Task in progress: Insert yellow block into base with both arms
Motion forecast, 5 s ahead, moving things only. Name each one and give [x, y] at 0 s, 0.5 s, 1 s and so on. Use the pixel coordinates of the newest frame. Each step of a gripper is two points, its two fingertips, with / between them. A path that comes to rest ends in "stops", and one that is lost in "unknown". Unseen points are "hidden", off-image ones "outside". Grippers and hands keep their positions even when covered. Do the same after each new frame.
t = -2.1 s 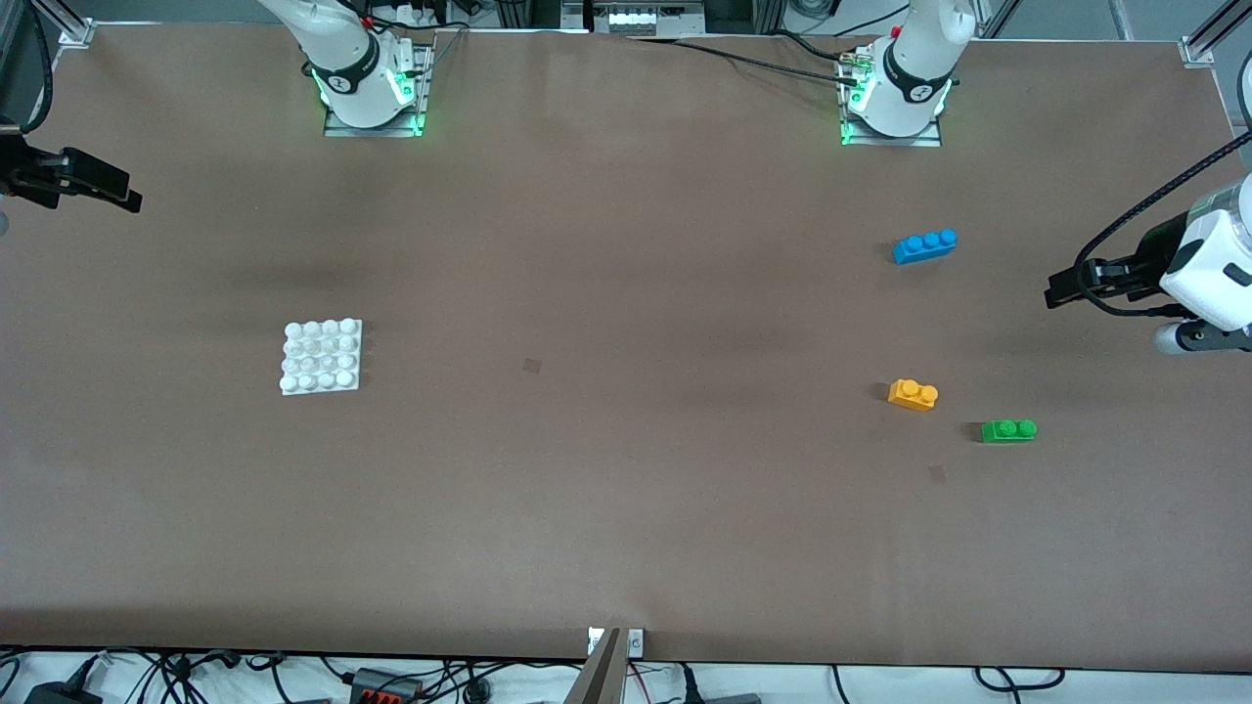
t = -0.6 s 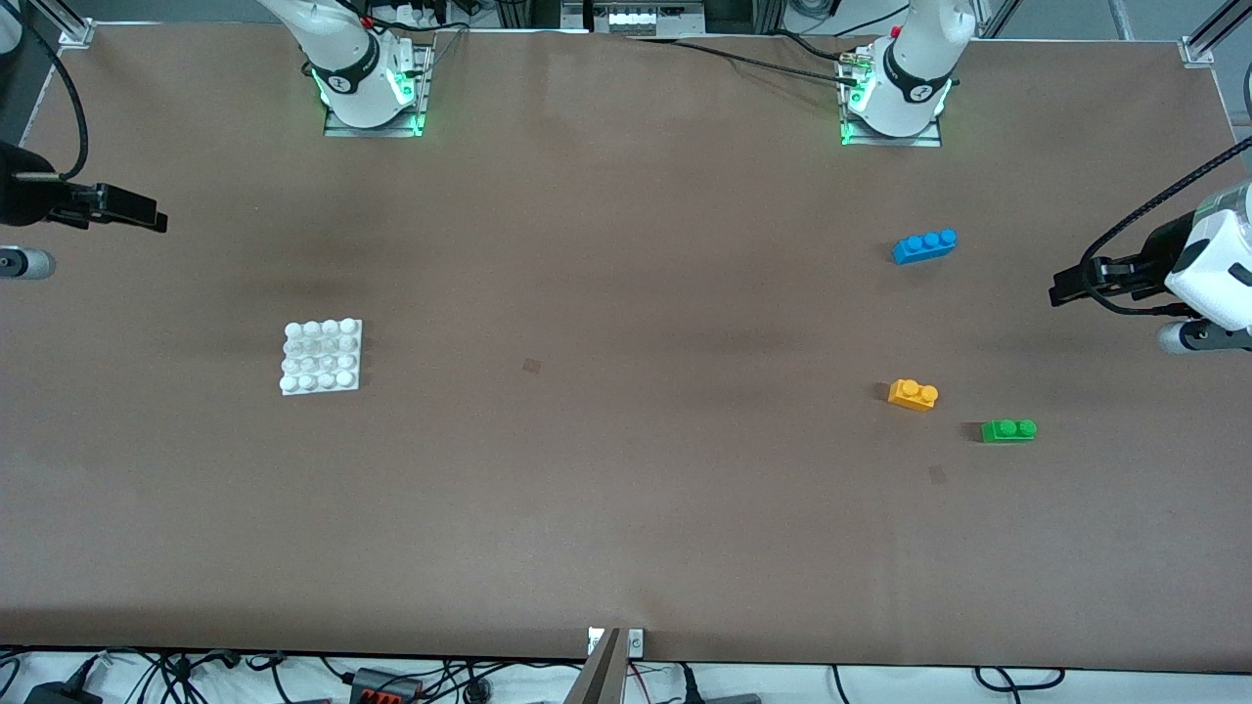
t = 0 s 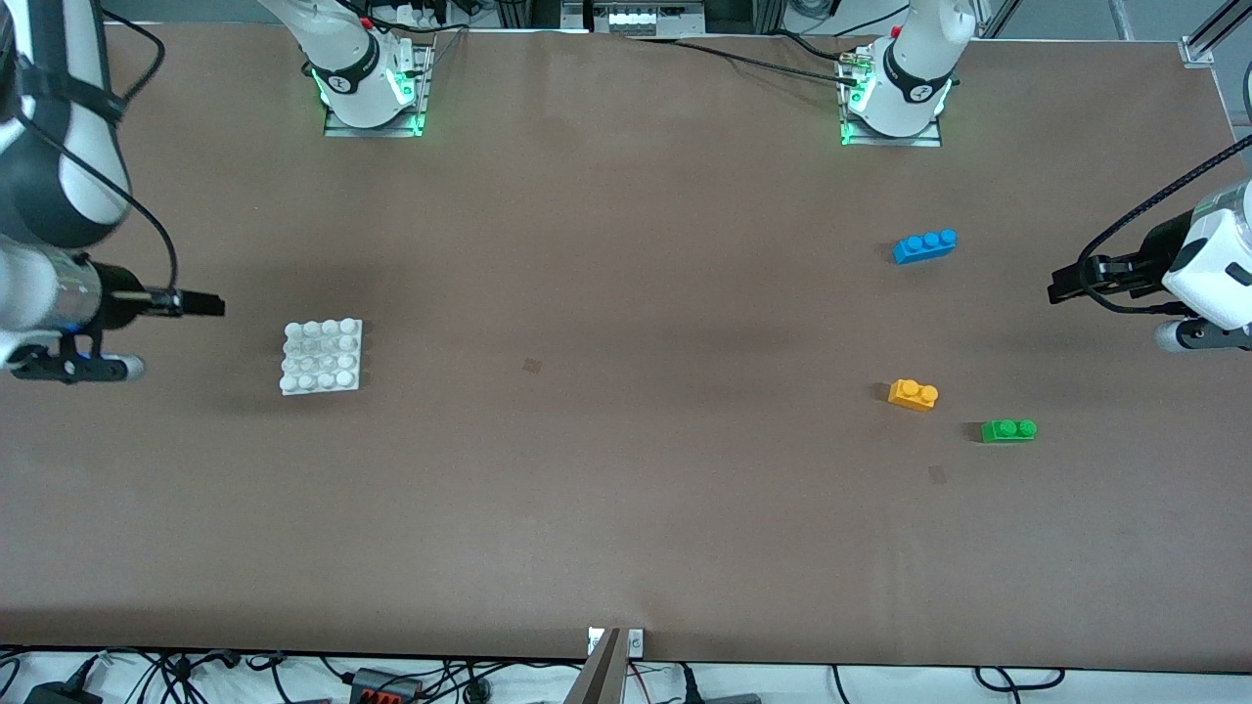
white studded base: [321, 356] [321, 356] [321, 356] [321, 356] [321, 356] [321, 356] [321, 356] [324, 356] [353, 354] [418, 350] [516, 342]
robot's right gripper: [157, 306]/[219, 308] [228, 341]/[281, 338] [262, 353]/[312, 350] [272, 354]/[321, 351] [274, 361]/[315, 356] [279, 362]/[306, 359] [278, 362]/[307, 359] [279, 362]/[305, 359] [294, 363]/[321, 359] [377, 355]/[404, 353] [493, 344]/[520, 343]

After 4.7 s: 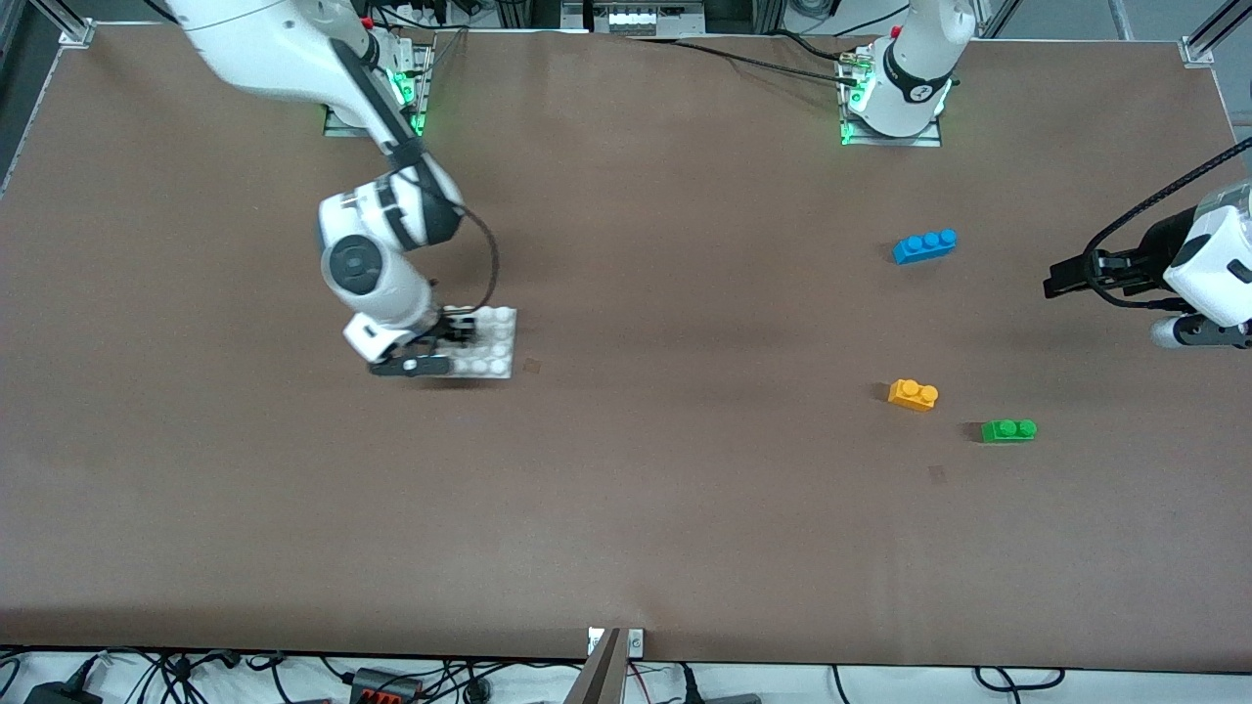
white studded base: [475, 342] [543, 342] [612, 342] [649, 335] [660, 331] stops
robot's left gripper: [1048, 290]/[1120, 289] [1049, 290]/[1122, 289] [1023, 301]/[1092, 308] [954, 365]/[1014, 382] [928, 387]/[983, 408] [917, 386]/[970, 402] [903, 392]/[955, 408] [900, 392]/[951, 407] stops
robot's right gripper: [436, 344]/[462, 344] [513, 348]/[540, 347] [581, 344]/[607, 343] [621, 345]/[646, 342] [632, 342]/[657, 338] [603, 349]/[633, 346] [452, 341]/[495, 340] [297, 323]/[362, 320] [127, 285]/[201, 274] [55, 237]/[132, 231] [35, 224]/[114, 220]

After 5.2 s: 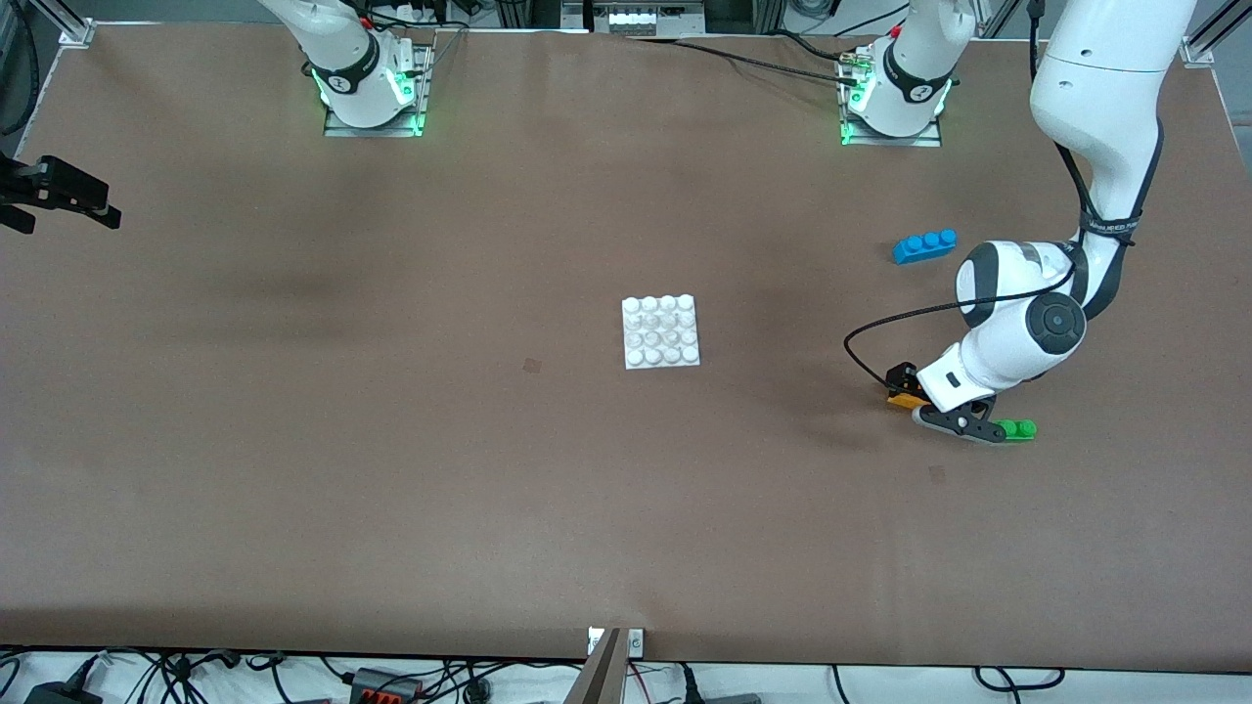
yellow block: [912, 395] [912, 395] [912, 395] [912, 395] [900, 388] [847, 365] hidden hidden hidden hidden hidden
robot's left gripper: [893, 393]/[943, 407] [893, 394]/[939, 408] [895, 395]/[935, 407] [897, 397]/[932, 407] [886, 391]/[921, 403] [837, 360]/[874, 368] [744, 336]/[782, 338] [683, 325]/[720, 323] [646, 317]/[682, 314] stops

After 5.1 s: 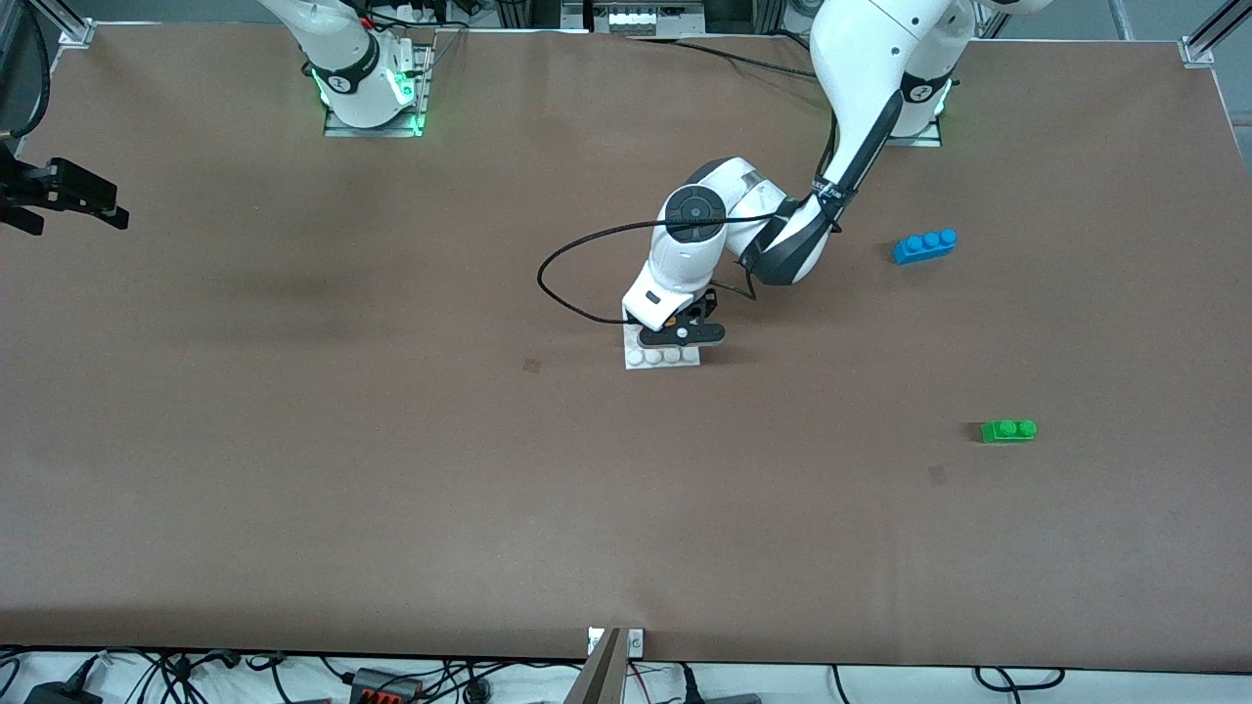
robot's left gripper: [646, 323]/[681, 321] [649, 322]/[684, 320] [647, 324]/[683, 321] [647, 324]/[682, 320] [647, 324]/[682, 319] [644, 322]/[679, 317] [643, 321]/[677, 315] [642, 321]/[678, 314] [660, 335]/[711, 323] [742, 340]/[798, 330] [944, 320]/[1009, 309]

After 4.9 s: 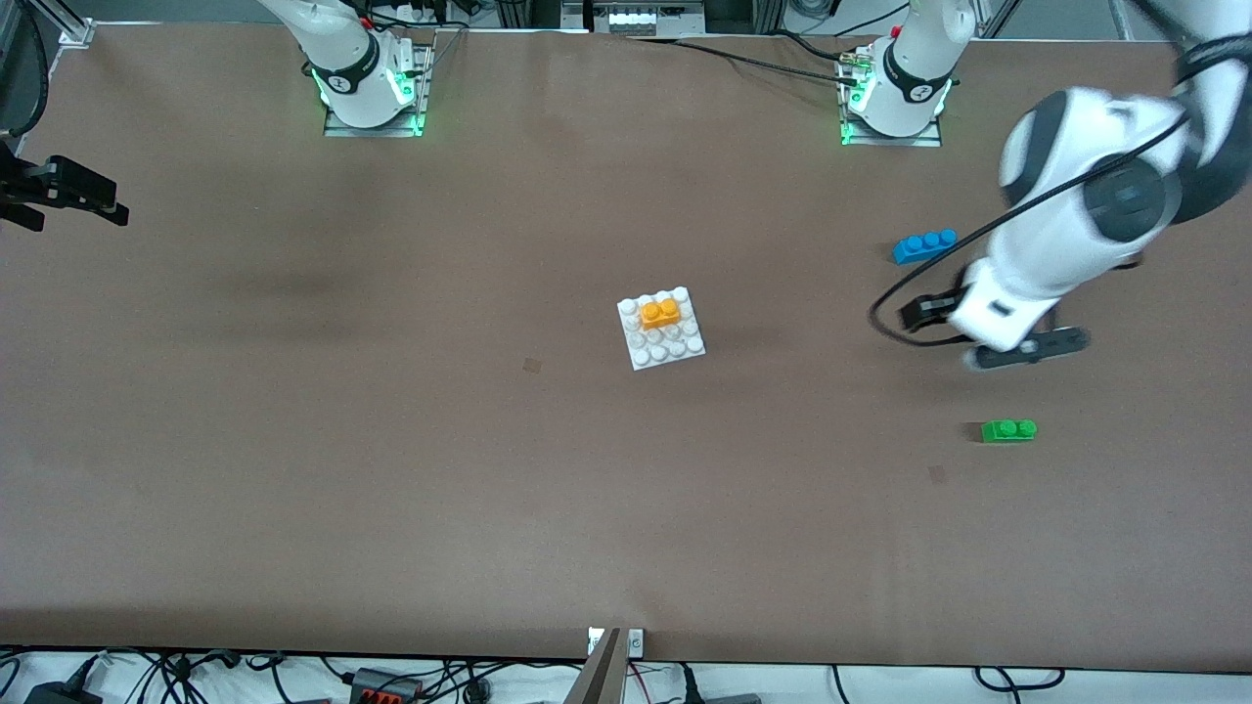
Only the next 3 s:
robot's left gripper: [911, 326]/[973, 313] [1003, 287]/[1074, 278] [1005, 272]/[1076, 264] [1003, 268]/[1074, 261] [1002, 265]/[1073, 258] stops

